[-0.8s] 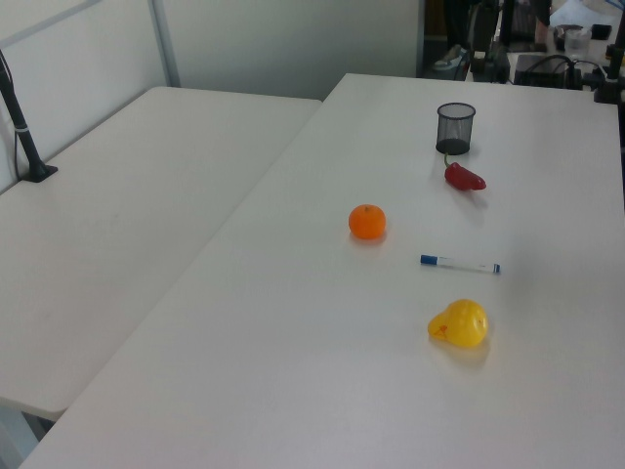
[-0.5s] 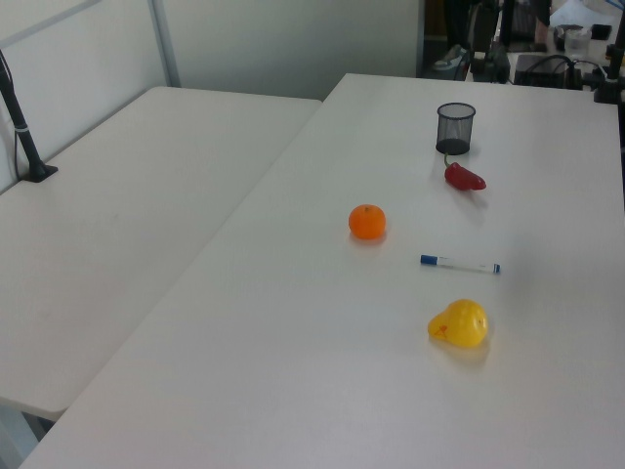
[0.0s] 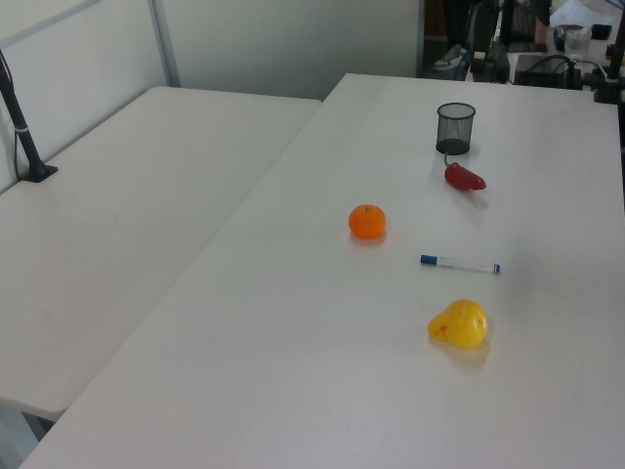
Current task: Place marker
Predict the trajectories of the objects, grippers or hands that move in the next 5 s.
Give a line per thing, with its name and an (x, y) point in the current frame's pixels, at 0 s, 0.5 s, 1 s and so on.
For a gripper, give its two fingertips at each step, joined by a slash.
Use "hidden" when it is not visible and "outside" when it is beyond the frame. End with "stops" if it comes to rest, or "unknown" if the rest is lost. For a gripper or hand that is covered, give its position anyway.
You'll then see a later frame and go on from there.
white marker with blue cap: (460, 264) (460, 264) (460, 264) (460, 264) (460, 264) (460, 264) (460, 264) (460, 264) (460, 262) (454, 230) (458, 159)
gripper: (479, 57)/(474, 72) (478, 60)/(474, 75) (460, 98)/(457, 116) (454, 145)/(451, 166) (448, 189)/(445, 213) (441, 226)/(439, 248) (443, 241)/(442, 263) (445, 251)/(444, 266) (445, 259)/(444, 264) (436, 240)/(435, 245) (437, 159)/(436, 163)

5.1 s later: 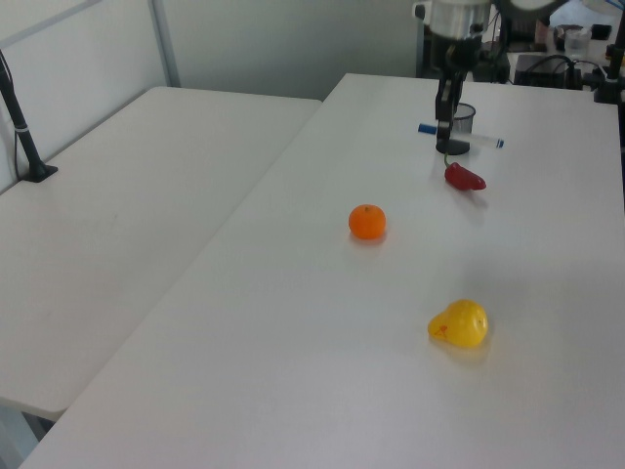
white marker with blue cap: (461, 136) (475, 77) (463, 48) (453, 43) (453, 55) (451, 69) (445, 88) (453, 121) stops
gripper: (442, 138)/(440, 142) (458, 79)/(457, 81) (449, 41)/(446, 44) (443, 35)/(440, 37) (446, 45)/(442, 47) (446, 58)/(442, 60) (440, 80)/(436, 83) (441, 84)/(432, 91) (459, 67)/(437, 80) (496, 20)/(477, 26) outside

